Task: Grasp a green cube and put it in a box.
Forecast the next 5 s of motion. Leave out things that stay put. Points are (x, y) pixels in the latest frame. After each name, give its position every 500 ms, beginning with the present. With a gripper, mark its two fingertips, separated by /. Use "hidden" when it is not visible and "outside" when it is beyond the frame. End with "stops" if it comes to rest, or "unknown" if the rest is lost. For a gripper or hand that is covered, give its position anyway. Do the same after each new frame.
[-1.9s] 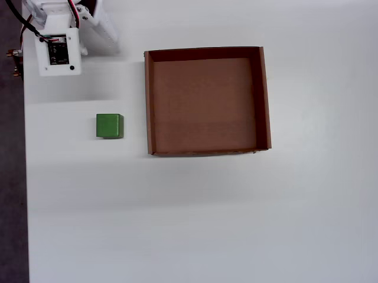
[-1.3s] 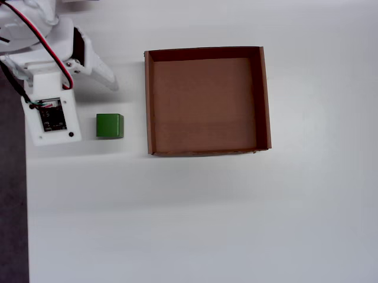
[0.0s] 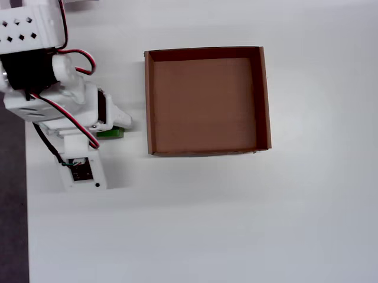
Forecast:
green cube: (110, 126) (110, 126) (110, 126) (109, 126) (108, 127) (116, 133) (149, 131) (183, 109) (188, 93) (188, 95) (188, 97)
white robot gripper: (130, 125)/(92, 127) (129, 128)/(94, 129) (128, 130)/(97, 129) (125, 128)/(97, 128) (123, 129)/(96, 129) (131, 133)/(103, 136) (164, 129)/(136, 136) (196, 103)/(171, 114) (201, 87)/(177, 99) (206, 89)/(176, 100) (211, 90)/(176, 102)

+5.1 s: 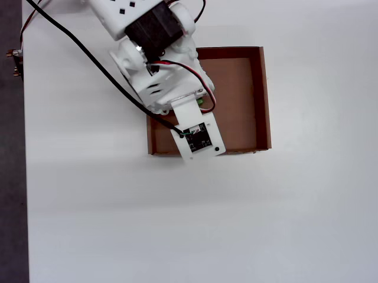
white robot gripper: (211, 90)/(176, 103) (211, 102)/(170, 111) (181, 110)/(143, 117) (123, 108)/(81, 112) (102, 79)/(68, 80) (98, 55)/(75, 58) (101, 50)/(79, 52) (103, 52)/(80, 54) (107, 55)/(82, 55) stops

